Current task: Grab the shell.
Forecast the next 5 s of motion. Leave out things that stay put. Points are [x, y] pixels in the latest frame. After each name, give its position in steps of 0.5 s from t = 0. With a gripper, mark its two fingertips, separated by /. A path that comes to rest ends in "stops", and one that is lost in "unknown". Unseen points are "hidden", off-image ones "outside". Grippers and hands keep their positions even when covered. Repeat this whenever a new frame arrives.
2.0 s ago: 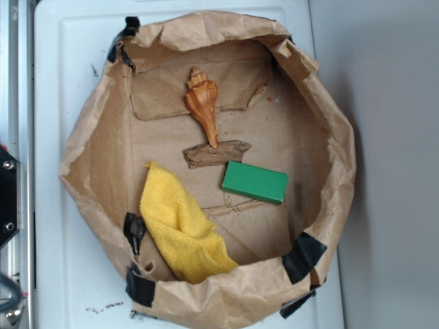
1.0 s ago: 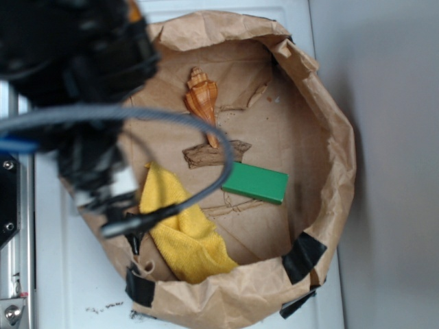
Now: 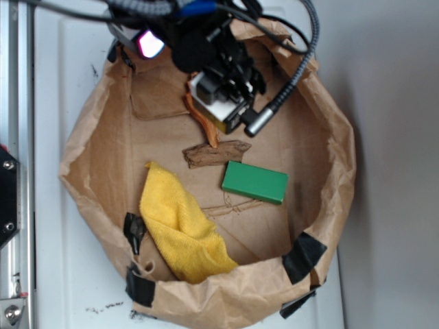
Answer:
orange spiral shell: [202, 104] [202, 104] [202, 104] [202, 104] [202, 104] [203, 104] [204, 104] [210, 106] [215, 108] hidden hidden
robot gripper: [156, 55]/[212, 108] [181, 88]/[239, 128] [191, 91]/[243, 123] [185, 72]/[230, 98] [189, 97]/[231, 126] [192, 103]/[231, 128] [193, 101]/[230, 126] [196, 99]/[229, 121] [199, 99]/[230, 121] [197, 125]/[235, 151] [201, 129]/[240, 156]

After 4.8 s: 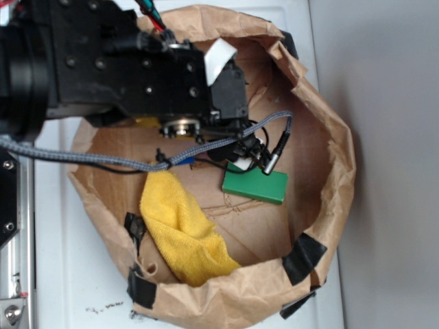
orange spiral shell: hidden hidden [217, 105] [222, 104] [232, 103] [239, 102] [240, 101] [243, 93] [241, 89] stops
robot gripper: [197, 129]/[237, 156] [204, 127]/[242, 153] [202, 117]/[237, 141] [204, 113]/[237, 136] [209, 113]/[241, 138] [213, 113]/[244, 138] [215, 113]/[243, 137] [226, 112]/[249, 131] [226, 114]/[247, 132] [219, 120]/[240, 137] [214, 121]/[238, 138]

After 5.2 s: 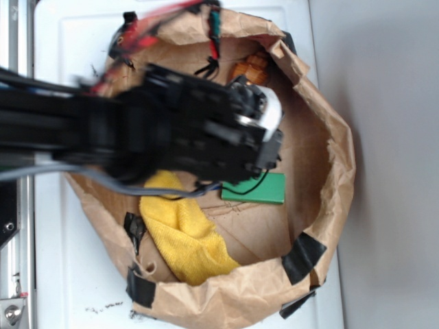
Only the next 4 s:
orange spiral shell: [244, 87] [244, 87] [247, 84] [254, 77] [268, 80] [277, 83] [278, 92] [266, 99] [235, 121]
robot gripper: [213, 121]/[237, 138] [210, 110]/[246, 133] [219, 110]/[257, 137] [228, 107]/[265, 135] [244, 93]/[279, 117] [252, 94]/[282, 116] [255, 97]/[280, 117] [244, 103]/[269, 122] [213, 117]/[241, 141]

